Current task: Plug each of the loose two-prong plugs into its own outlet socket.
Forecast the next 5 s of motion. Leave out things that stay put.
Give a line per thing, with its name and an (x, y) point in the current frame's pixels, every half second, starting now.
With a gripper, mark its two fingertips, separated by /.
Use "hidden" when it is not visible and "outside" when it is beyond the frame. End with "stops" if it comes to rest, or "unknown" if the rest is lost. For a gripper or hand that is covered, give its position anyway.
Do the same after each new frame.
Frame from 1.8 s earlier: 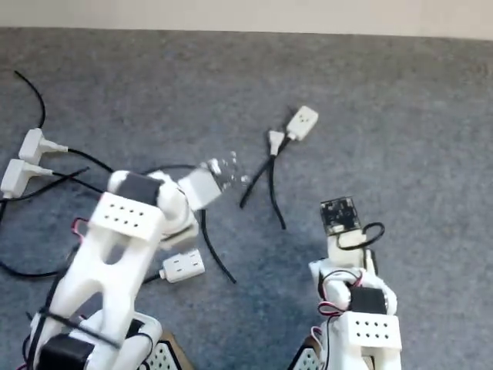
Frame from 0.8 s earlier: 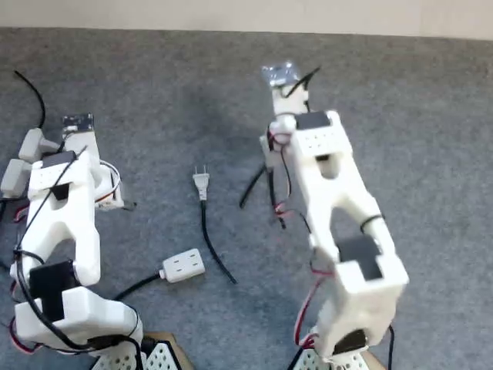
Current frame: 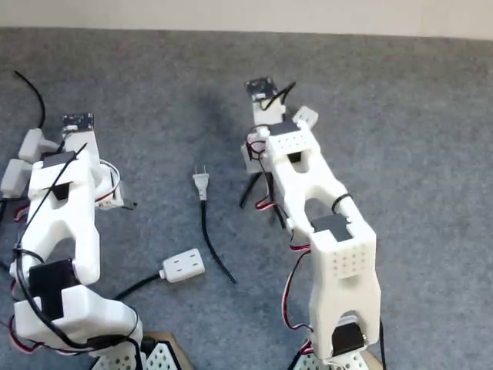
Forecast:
white two-prong plug with black cord: (274, 145) (267, 150) (282, 179) (297, 209) (300, 232) (300, 231) (301, 231) (301, 231) hidden hidden hidden
white outlet socket with black cord: (302, 123) (292, 124) (279, 130) (268, 135) stops
left gripper: (120, 205)/(132, 206) (120, 205)/(132, 206) (121, 207)/(133, 207) (121, 208)/(134, 208) (121, 208)/(134, 208) (121, 208)/(134, 208) (122, 208)/(135, 209) (122, 208)/(135, 210) (114, 196)/(137, 198) (103, 181)/(140, 183) (102, 184)/(150, 183)
right gripper: (263, 154)/(288, 141) (263, 156)/(278, 148) (279, 185)/(292, 176) (294, 216)/(306, 205) (299, 241)/(310, 230) (299, 241)/(310, 230) (297, 240)/(310, 229) (296, 238)/(310, 228) (270, 246)/(282, 236) (237, 256)/(248, 245) (210, 263)/(220, 252)

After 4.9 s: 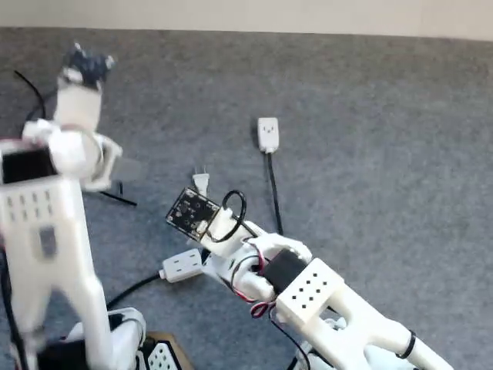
white two-prong plug with black cord: hidden (206, 251) (210, 251) (214, 300) (219, 349) (220, 358) stops
left gripper: (94, 170)/(142, 171) (136, 240)/(183, 233) (154, 258)/(202, 242) (157, 261)/(203, 250) (147, 253)/(192, 243) (123, 220)/(175, 218) (117, 203)/(171, 204) (106, 200)/(161, 197) (98, 202)/(153, 198) stops
right gripper: (211, 264)/(221, 253) (208, 261)/(217, 249) (210, 260)/(220, 248) (210, 260)/(218, 246) (229, 286)/(243, 266) (248, 339)/(251, 304) (253, 277)/(271, 245) (250, 310)/(263, 262) (259, 321)/(267, 279) (251, 337)/(255, 297) (244, 360)/(243, 331)

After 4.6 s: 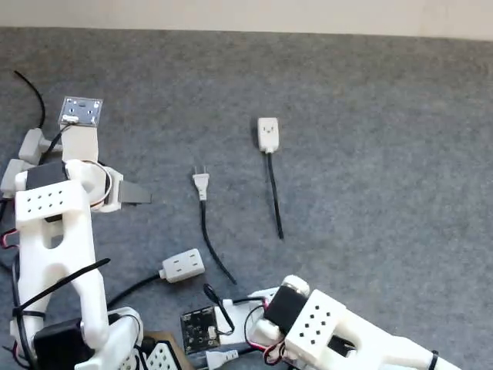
white two-prong plug with black cord: (220, 358) (220, 358) hidden (217, 333) (229, 296) (242, 259) (249, 236) (249, 234) (249, 233) (249, 233) (248, 245)
left gripper: (96, 203)/(151, 198) (96, 203)/(151, 198) (96, 203)/(151, 198) (96, 203)/(151, 198) (98, 203)/(153, 200) (100, 204)/(155, 201) (95, 209)/(149, 206) (79, 222)/(132, 216) (63, 235)/(115, 226) (56, 240)/(109, 230) (58, 242)/(110, 234)
right gripper: (249, 341)/(252, 301) (243, 365)/(240, 339) (248, 355)/(247, 341) (262, 341)/(263, 329) (282, 305)/(284, 294) (303, 269)/(306, 259) (305, 246)/(309, 236) (279, 244)/(285, 230) (253, 241)/(261, 224) (242, 241)/(251, 224) (241, 254)/(251, 235)

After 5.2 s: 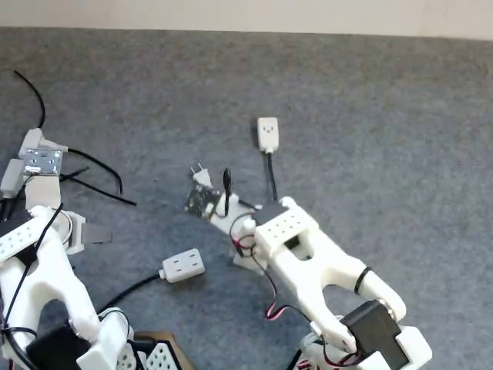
white two-prong plug with black cord: (246, 251) (244, 253) (241, 255) (239, 257) (241, 251) (245, 253) (228, 239) (219, 244) (224, 239) (222, 241) (217, 246)
left gripper: (59, 243)/(112, 236) (59, 243)/(112, 236) (59, 243)/(112, 236) (59, 243)/(112, 236) (59, 243)/(112, 236) (59, 243)/(112, 236) (76, 214)/(130, 216) (115, 194)/(170, 199) (145, 220)/(198, 218) (153, 230)/(204, 223) (157, 234)/(206, 222)
right gripper: (239, 261)/(250, 240) (238, 263)/(249, 243) (236, 265)/(247, 246) (236, 266)/(246, 249) (238, 260)/(246, 243) (239, 261)/(248, 245) (224, 250)/(234, 235) (220, 255)/(230, 241) (224, 251)/(233, 237) (219, 252)/(229, 239) (212, 255)/(222, 242)

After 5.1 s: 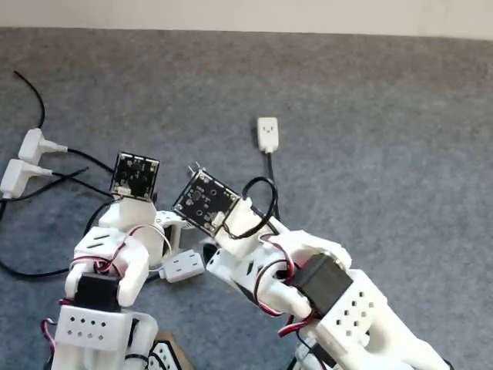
white two-prong plug with black cord: (216, 247) (218, 249) (211, 250) (188, 244) (184, 246) (185, 253) (193, 255) (199, 264) stops
left gripper: (158, 235)/(206, 222) (131, 232)/(179, 219) (63, 197)/(111, 186) (0, 207)/(27, 199) (0, 220)/(12, 206) (0, 220)/(12, 206) (0, 220)/(14, 208) (0, 220)/(14, 208) (0, 204)/(39, 198) (26, 166)/(76, 170) (108, 193)/(139, 232)
right gripper: (211, 256)/(220, 243) (215, 257)/(224, 243) (208, 258)/(217, 244) (188, 250)/(191, 236) (184, 253)/(185, 239) (185, 260)/(186, 245) (192, 262)/(192, 248) (197, 272)/(197, 256) (194, 273)/(196, 250) (185, 207)/(190, 158) (287, 135)/(312, 117)

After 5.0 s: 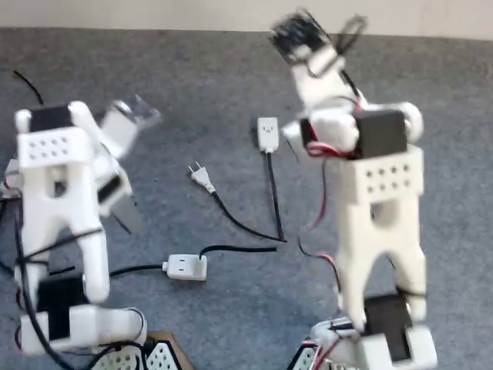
white two-prong plug with black cord: (200, 267) (200, 267) (200, 267) (194, 253) hidden hidden hidden hidden hidden (96, 163) (96, 163)
white three-outlet socket with black cord: (186, 267) (186, 267) (186, 267) (180, 254) hidden hidden hidden hidden hidden (72, 163) (72, 163)
left gripper: (108, 193)/(139, 232) (149, 239)/(167, 282) (169, 251)/(181, 285) (175, 243)/(183, 267) (59, 158)/(73, 173) (61, 154)/(80, 170) (90, 151)/(117, 168) (118, 148)/(154, 166) (114, 159)/(155, 179) (45, 196)/(91, 208) (11, 216)/(60, 220)
right gripper: (287, 135)/(312, 117) (307, 244)/(327, 233) (306, 261)/(324, 253) (306, 268)/(322, 261) (306, 268)/(322, 261) (306, 268)/(322, 261) (306, 259)/(323, 252) (307, 250)/(324, 243) (288, 225)/(307, 216) (263, 204)/(281, 194) (262, 205)/(276, 196)

